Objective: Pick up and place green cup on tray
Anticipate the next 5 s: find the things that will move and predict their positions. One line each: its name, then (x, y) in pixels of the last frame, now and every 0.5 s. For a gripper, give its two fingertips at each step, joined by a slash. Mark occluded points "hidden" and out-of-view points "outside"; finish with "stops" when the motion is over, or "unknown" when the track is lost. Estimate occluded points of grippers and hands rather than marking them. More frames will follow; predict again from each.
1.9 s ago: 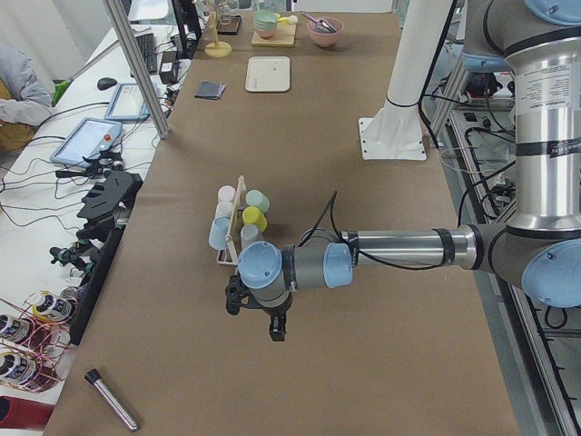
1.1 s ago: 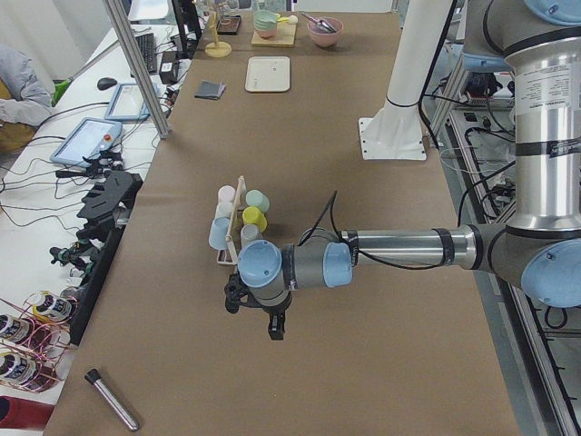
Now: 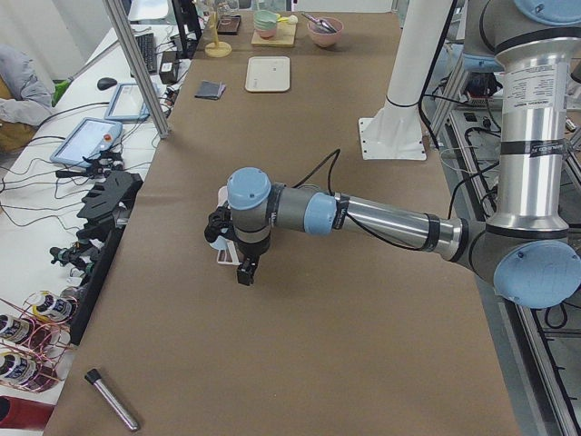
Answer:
cream rectangular tray: (268, 74) (268, 74) (268, 74) (268, 74) (268, 74) (268, 74) (268, 74) (267, 73) (264, 71) (261, 68) (251, 61)
robot's left gripper: (254, 256)/(271, 232) (264, 218)/(286, 207) (265, 193)/(289, 192) (267, 171)/(291, 180) (269, 160)/(288, 178) (273, 158)/(290, 180) (275, 154)/(288, 178) (282, 170)/(294, 192) (283, 177)/(291, 199) (281, 178)/(284, 197) (276, 183)/(279, 201)
robot's right gripper: (296, 2)/outside (291, 1)/outside (278, 12)/(283, 6) (274, 33)/(277, 26) (269, 51)/(271, 43) (271, 56)/(272, 48) (272, 58)/(273, 51) (274, 60)/(274, 56) (275, 59)/(275, 58) (270, 50)/(270, 49) (259, 41)/(259, 41)

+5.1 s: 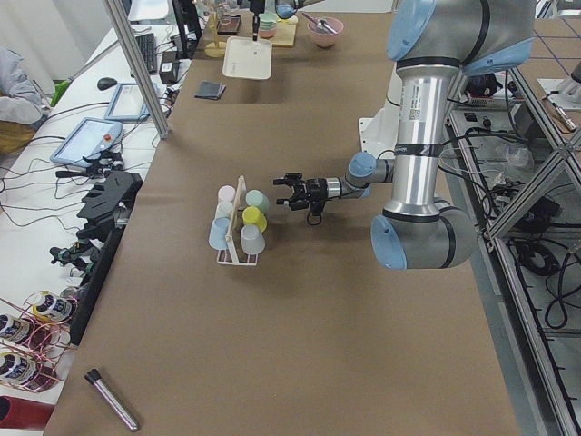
pale green cup: (258, 202) (257, 202) (256, 201) (256, 200) (256, 200) (255, 199) (254, 197) (254, 194) (253, 189) (254, 180) (258, 166)
cream rectangular tray: (248, 58) (235, 62) (237, 86) (242, 112) (250, 128) (252, 132) (254, 136) stops
robot's left gripper: (273, 183)/(276, 201) (262, 182)/(265, 200) (254, 182)/(256, 201) (254, 185)/(256, 204) (253, 186)/(255, 205) (252, 186)/(254, 204) (250, 188)/(251, 202) (249, 186)/(250, 200) (249, 178)/(250, 192) (250, 170)/(251, 183) (254, 151)/(255, 166)
robot's right gripper: (255, 41)/(256, 40) (243, 48)/(243, 48) (246, 74)/(246, 74) (257, 99)/(257, 98) (263, 109)/(263, 109) (264, 112)/(264, 112) (266, 114)/(266, 114) (261, 109)/(263, 107) (241, 78)/(247, 76) (236, 45)/(241, 41) (258, 31)/(261, 24)

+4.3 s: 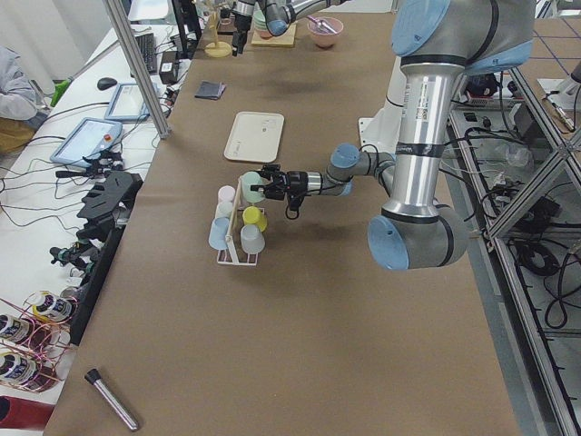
pale green cup: (252, 186) (256, 172) (260, 158) (263, 145) (261, 143) (259, 141) (252, 137) (242, 132) (236, 124) (234, 115) (243, 116)
robot's left gripper: (249, 174)/(250, 187) (252, 160)/(253, 173) (256, 142)/(258, 158) (256, 135)/(258, 155) (254, 138)/(256, 154) (254, 148)/(256, 152) (251, 150)/(255, 145) (243, 146)/(247, 138) (231, 139)/(236, 129) (234, 127)/(240, 119) (248, 128)/(254, 121)
robot's right gripper: (235, 58)/(241, 56) (248, 35)/(252, 30) (266, 22)/(266, 14) (282, 4)/outside (290, 1)/outside (287, 4)/outside (287, 5)/outside (289, 5)/outside (293, 5)/outside (296, 5)/outside (299, 5)/outside

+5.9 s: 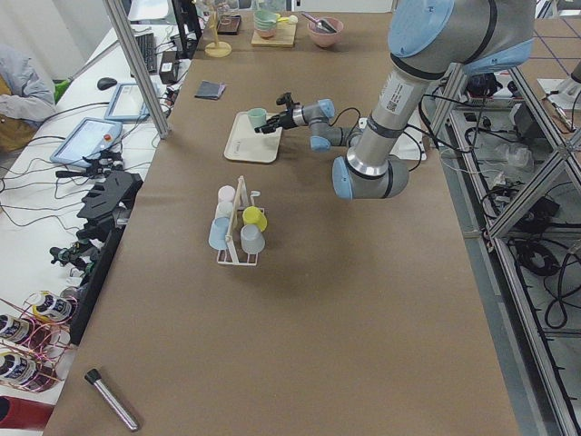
robot's left gripper: (257, 131)/(262, 126) (260, 135)/(264, 128) (259, 138)/(264, 132) (258, 137)/(263, 130) (258, 137)/(263, 130) (258, 137)/(264, 128) (259, 132)/(265, 122) (262, 130)/(269, 118) (260, 126)/(273, 118) (228, 166)/(245, 154) (226, 249)/(235, 224)

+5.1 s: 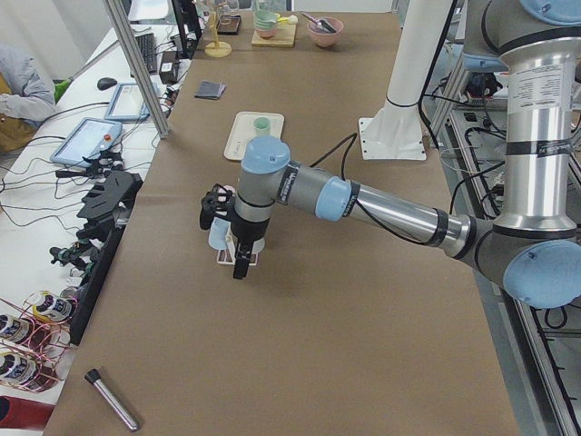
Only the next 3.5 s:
robot's left gripper: (237, 276)/(243, 248) (269, 323)/(272, 288) (267, 323)/(271, 287) (272, 326)/(275, 290) (275, 329)/(277, 293) stops

